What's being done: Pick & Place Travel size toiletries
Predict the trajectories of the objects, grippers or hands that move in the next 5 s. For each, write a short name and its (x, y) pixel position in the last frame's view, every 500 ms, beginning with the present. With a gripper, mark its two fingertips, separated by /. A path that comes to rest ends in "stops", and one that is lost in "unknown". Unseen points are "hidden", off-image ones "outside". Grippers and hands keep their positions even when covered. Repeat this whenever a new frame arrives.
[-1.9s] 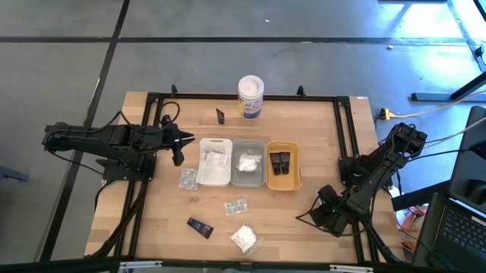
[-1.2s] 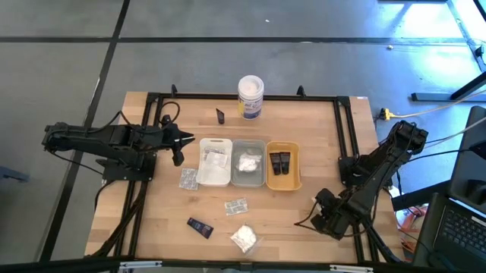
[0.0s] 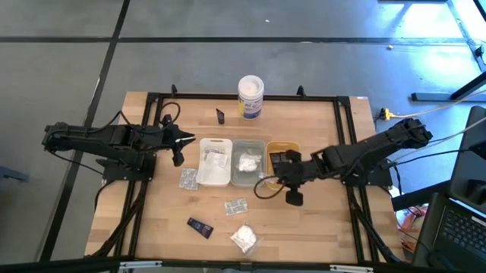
small clear packet: (264, 177) (260, 163) (258, 157) (259, 157) (259, 158) (258, 158) (258, 158) (239, 158) (219, 160) (212, 160) (215, 160)
robot's left gripper: (195, 136)/(196, 139) (214, 143)/(214, 149) (236, 144)/(235, 151) (251, 152)/(250, 157) (254, 154)/(253, 160) (254, 155)/(254, 159) (254, 158)/(254, 159) (240, 145)/(240, 145) (214, 153)/(214, 153) (203, 156)/(203, 156) (208, 156)/(208, 156)
robot's right gripper: (278, 183)/(278, 183) (269, 170)/(269, 170) (266, 166)/(266, 166) (266, 162)/(266, 162) (268, 163)/(268, 163) (268, 162)/(268, 162) (268, 162)/(268, 162) (280, 159)/(280, 150) (292, 141)/(296, 132) stops

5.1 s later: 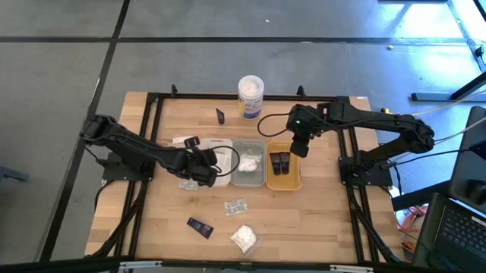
robot's left gripper: (208, 156)/(208, 156) (209, 152)/(209, 152) (211, 156)/(211, 156) (209, 162)/(209, 171) (207, 164)/(207, 173) (200, 156)/(200, 165) (205, 161)/(204, 171) (224, 199)/(221, 209) (231, 226)/(227, 235) (235, 233)/(230, 241) (235, 233)/(231, 240)
robot's right gripper: (293, 139)/(295, 133) (293, 139)/(295, 133) (293, 139)/(295, 133) (293, 139)/(295, 133) (293, 142)/(294, 136) (279, 156)/(279, 152) (274, 174)/(273, 171) stops

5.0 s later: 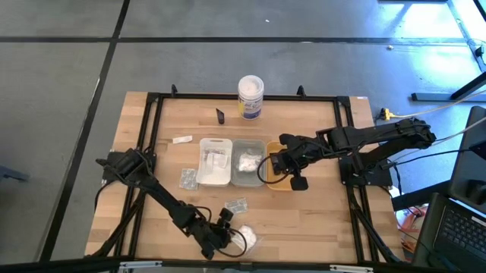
bag of white cotton: (245, 238) (245, 237) (244, 236) (245, 219) (250, 184) (248, 174) (248, 170) (247, 172) (245, 177) stops
robot's left gripper: (235, 233)/(231, 240) (233, 235)/(232, 237) (233, 236)/(232, 237) (233, 225)/(232, 225) (238, 187)/(238, 187) (240, 172)/(240, 172) (238, 176)/(238, 176) (238, 174)/(238, 179) (236, 169)/(236, 177) (214, 160)/(214, 166) (192, 148)/(194, 154)

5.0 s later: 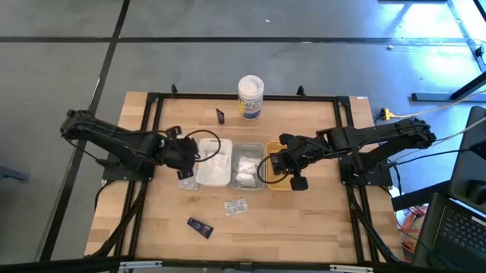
robot's left gripper: (192, 148)/(194, 154) (193, 138)/(195, 144) (184, 130)/(188, 134) (186, 131)/(190, 135) (188, 135)/(190, 139) (193, 136)/(195, 141) (192, 139)/(193, 144) (190, 139)/(192, 144) (189, 137)/(191, 142) (189, 139)/(191, 142) (191, 140)/(191, 140)

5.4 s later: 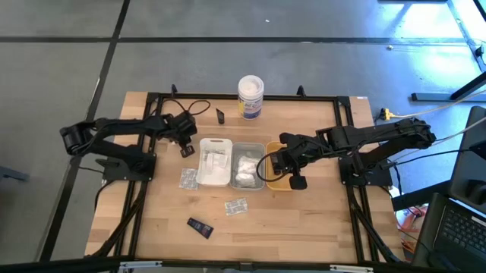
narrow white packet: hidden hidden (209, 145) (217, 148) (219, 153) stops
robot's left gripper: (191, 140)/(191, 140) (195, 141)/(195, 141) (206, 140)/(206, 140) (217, 146)/(217, 146) (219, 147)/(219, 149) (217, 156)/(217, 161) (205, 185)/(204, 188) (197, 211)/(196, 212) (190, 214)/(190, 215) (189, 210)/(187, 218) (189, 215)/(185, 225)

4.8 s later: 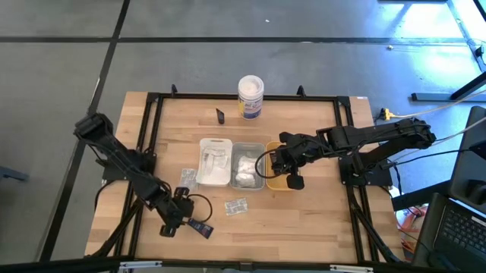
dark toiletry tube: (200, 227) (200, 227) (200, 227) (203, 227) (206, 227) (209, 226) (218, 225) (229, 222) (240, 215) (245, 210) (246, 209)
robot's left gripper: (188, 214)/(184, 225) (190, 216)/(186, 226) (195, 217)/(191, 226) (197, 217)/(192, 226) (199, 219)/(195, 225) (202, 219)/(200, 226) (206, 219)/(205, 227) (223, 218)/(221, 225) (232, 213)/(231, 220) (238, 209)/(236, 216) (238, 209)/(236, 215)
robot's right gripper: (272, 169)/(272, 167) (271, 169)/(271, 167) (271, 168)/(271, 167) (271, 168)/(271, 167) (271, 169)/(271, 167) (266, 186)/(266, 185) (261, 188)/(261, 188) (257, 208)/(256, 206) (257, 214)/(252, 205) (253, 214)/(250, 206) (254, 211)/(254, 210)

